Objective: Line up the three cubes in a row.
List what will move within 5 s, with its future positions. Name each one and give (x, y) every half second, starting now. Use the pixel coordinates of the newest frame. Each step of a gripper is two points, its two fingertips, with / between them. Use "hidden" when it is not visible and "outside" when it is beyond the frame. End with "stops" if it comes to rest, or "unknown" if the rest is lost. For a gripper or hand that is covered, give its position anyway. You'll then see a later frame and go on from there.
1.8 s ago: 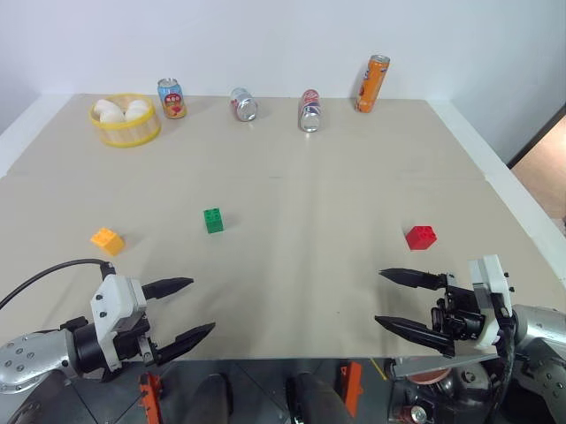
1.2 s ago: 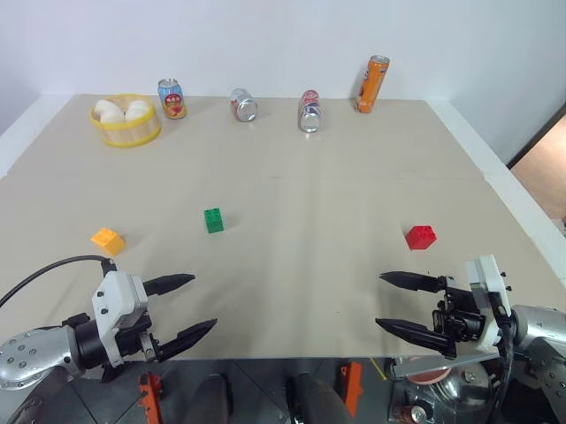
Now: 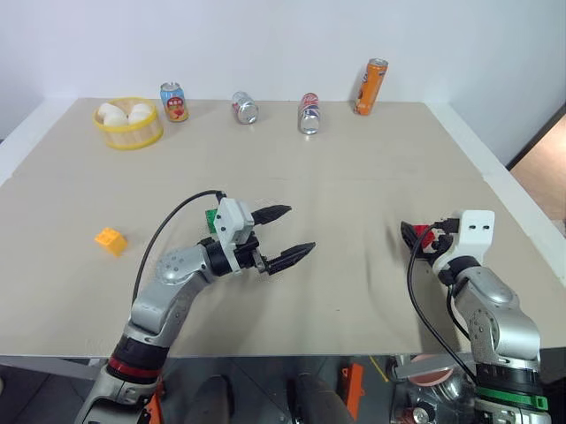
red cube: (421, 238) (425, 237) (368, 215) (321, 263) (322, 276) stops
green cube: (213, 221) (213, 221) (213, 221) (213, 221) (213, 221) (213, 221) (213, 221) (210, 220) (212, 222) (228, 255) (246, 270)
left gripper: (292, 208)/(316, 244) (300, 205)/(324, 241) (259, 215)/(278, 254) (227, 254)/(236, 306) (229, 248)/(238, 300) (228, 235)/(243, 283) (207, 200)/(220, 237) (210, 203)/(218, 232) (212, 217)/(218, 233) (227, 248)/(232, 266) (245, 261)/(250, 282)
right gripper: (430, 225)/(402, 222) (426, 226)/(408, 228) (355, 202)/(346, 215) (302, 256)/(305, 276) (303, 269)/(308, 288) (299, 257)/(309, 296) (287, 210)/(290, 254) (292, 204)/(286, 246) (299, 201)/(289, 242) (324, 231)/(321, 276) (330, 239)/(330, 285)

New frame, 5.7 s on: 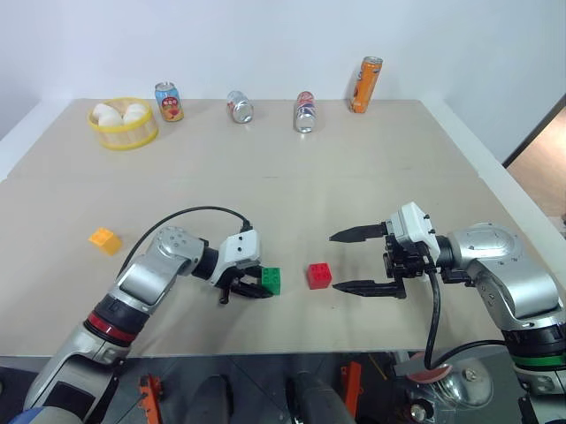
yellow cube: (107, 241) (107, 241) (107, 241) (107, 241) hidden (104, 241) (108, 244) (130, 248) (173, 261) (216, 274) (228, 277)
left gripper: (271, 274)/(273, 294) (273, 273)/(276, 294) (276, 270)/(279, 298) (238, 237)/(252, 270) (139, 206)/(170, 227) (87, 226)/(120, 242) (111, 232)/(137, 245) (143, 239)/(157, 252) (193, 255)/(199, 270) (236, 270)/(236, 288) (247, 275)/(247, 292)
right gripper: (329, 238)/(332, 285) (329, 237)/(332, 283) (330, 235)/(332, 281) (318, 212)/(317, 258) (281, 185)/(277, 231) (252, 194)/(249, 241) (257, 196)/(254, 243) (271, 199)/(270, 247) (294, 208)/(295, 256) (309, 217)/(310, 266) (312, 220)/(312, 267)

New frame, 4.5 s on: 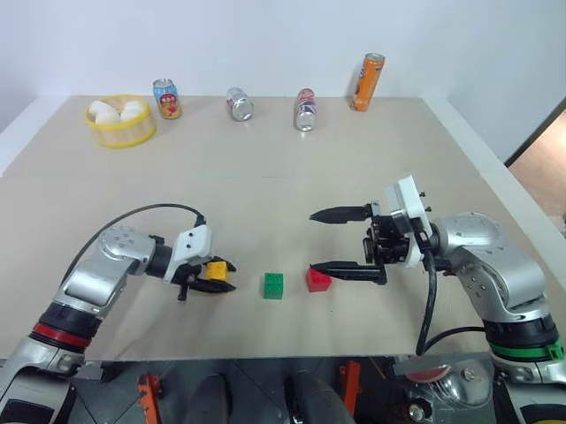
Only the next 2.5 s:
yellow cube: (216, 274) (228, 277) (231, 280) stops
left gripper: (236, 270)/(236, 288) (247, 275)/(247, 292) (251, 276)/(248, 304) (233, 267)/(235, 303) (185, 246)/(204, 273) (138, 226)/(173, 243)
right gripper: (309, 217)/(310, 266) (312, 220)/(312, 267) (313, 220)/(312, 267) (323, 221)/(319, 264) (348, 222)/(335, 256) (373, 223)/(351, 247)

